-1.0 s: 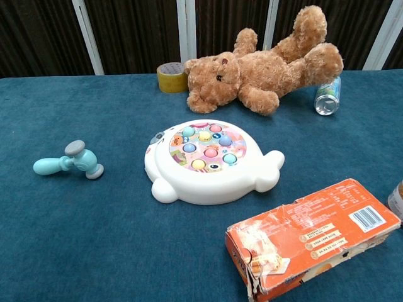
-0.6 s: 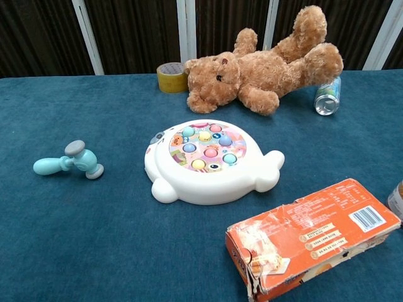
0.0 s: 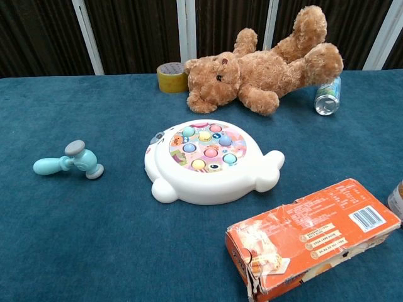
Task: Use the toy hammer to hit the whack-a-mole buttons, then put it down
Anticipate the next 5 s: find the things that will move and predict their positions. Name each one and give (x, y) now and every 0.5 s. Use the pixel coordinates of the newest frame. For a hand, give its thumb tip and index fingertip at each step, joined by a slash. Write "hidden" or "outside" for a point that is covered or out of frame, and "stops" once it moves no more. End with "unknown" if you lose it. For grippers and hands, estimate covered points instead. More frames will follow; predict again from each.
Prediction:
light blue toy hammer: (71, 162) (71, 162) (71, 162) (71, 162) (71, 162) (73, 160) (80, 144) (117, 116) (167, 108) (169, 110) (165, 117)
left robot hand: outside outside (52, 161)/(62, 138) (69, 166)/(76, 144) (73, 168)/(80, 146) (77, 165)/(83, 145) (86, 150)/(90, 131) (124, 122)/(128, 101) (175, 113)/(183, 90) (176, 115)/(184, 93) (172, 122)/(179, 100)

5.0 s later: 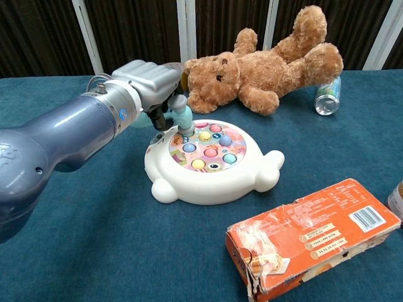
light blue toy hammer: (165, 117) (167, 120) (181, 112) (183, 113) (181, 120) (182, 119) (160, 108) (106, 120) (83, 151) (86, 166) (82, 174)
left robot hand: (172, 122)/(179, 100) (174, 125)/(181, 103) (187, 118)/(194, 94) (189, 119)/(198, 96) (185, 125)/(197, 103) (188, 125)/(201, 103) (167, 114)/(177, 91) (112, 125)/(119, 104) (88, 155)/(95, 136) (85, 171)/(99, 149) (72, 181)/(98, 155)

